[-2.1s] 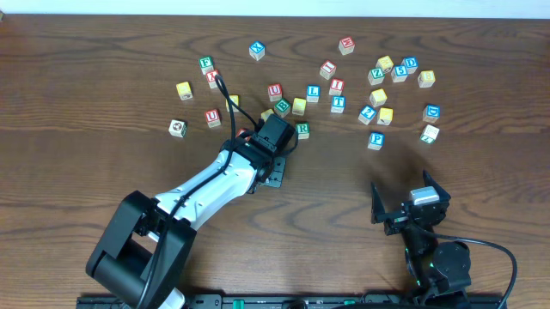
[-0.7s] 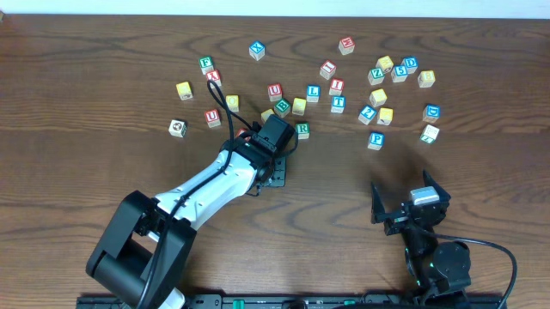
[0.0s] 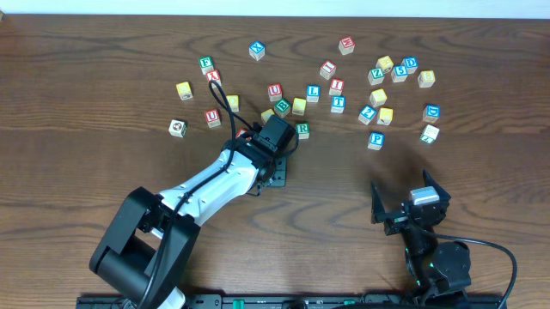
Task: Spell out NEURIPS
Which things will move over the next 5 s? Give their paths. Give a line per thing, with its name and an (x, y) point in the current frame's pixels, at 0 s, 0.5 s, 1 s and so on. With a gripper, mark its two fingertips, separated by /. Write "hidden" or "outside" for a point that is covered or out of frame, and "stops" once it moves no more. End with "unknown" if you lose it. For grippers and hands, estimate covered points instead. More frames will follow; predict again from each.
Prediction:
left gripper: (260, 173)/(277, 174) (259, 173)/(278, 174) (245, 156)/(266, 157) (221, 130)/(245, 129) (203, 108)/(229, 106) (202, 108)/(229, 105) (201, 108)/(229, 104) (198, 109)/(226, 103) (198, 112)/(226, 107) (198, 117)/(227, 112) (199, 119)/(228, 114)

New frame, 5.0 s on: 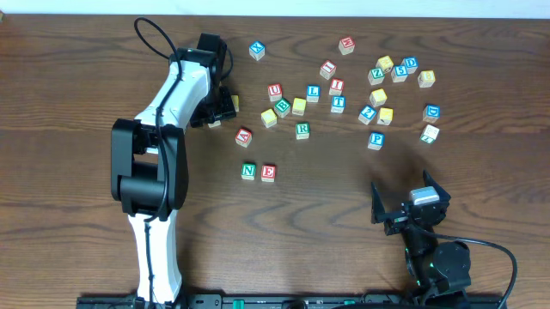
left gripper: (199, 119)/(228, 114) (200, 119)/(228, 114) (201, 119)/(228, 114) (202, 119)/(227, 114) (206, 119)/(222, 116) (206, 118)/(222, 115) (211, 118)/(227, 115) (236, 135)/(252, 135) (262, 152)/(277, 154) (281, 167)/(296, 171) (279, 174)/(294, 178)

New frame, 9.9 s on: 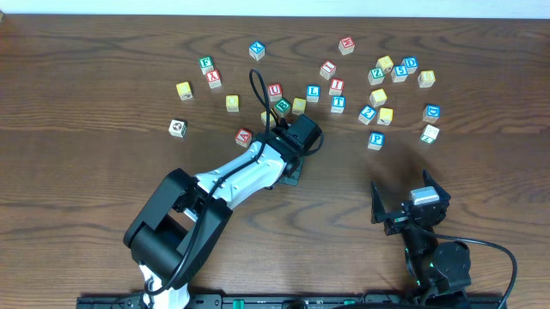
left gripper: (273, 171)/(288, 174) (272, 172)/(287, 174) (272, 173)/(286, 174) (271, 173)/(286, 173) (271, 173)/(285, 173) (271, 173)/(285, 173) (270, 173)/(287, 173) (269, 173)/(289, 173) (267, 173)/(290, 173) (265, 170)/(289, 170) (254, 163)/(278, 163)

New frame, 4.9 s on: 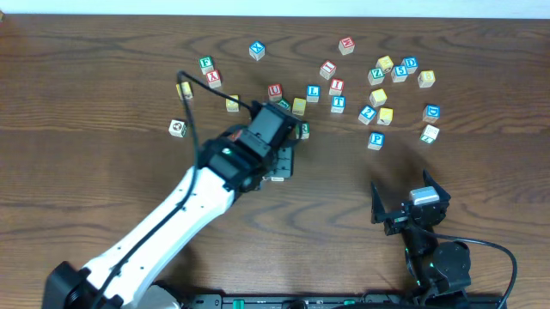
left gripper: (258, 166)/(282, 166) (236, 154)/(262, 153) (236, 143)/(263, 143) (239, 133)/(266, 133) (248, 127)/(274, 128) (263, 117)/(288, 119) (285, 120)/(309, 122) (295, 120)/(319, 122) (297, 123)/(322, 123) (299, 127)/(323, 125) (300, 130)/(324, 128)

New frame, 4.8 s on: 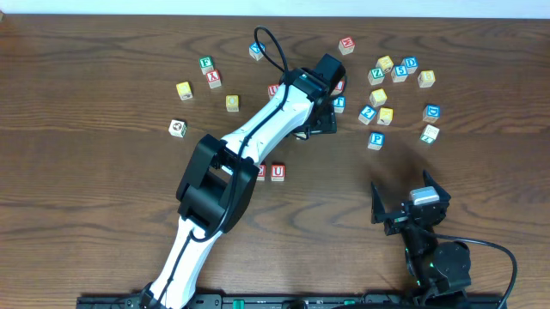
left gripper: (301, 129)/(325, 127) (299, 132)/(323, 129) (298, 132)/(319, 130) (299, 132)/(316, 130) (299, 132)/(314, 130) (299, 128)/(314, 125) (299, 120)/(314, 118) (299, 112)/(314, 111) (305, 137)/(320, 137) (312, 160)/(328, 162) (318, 173)/(333, 174)

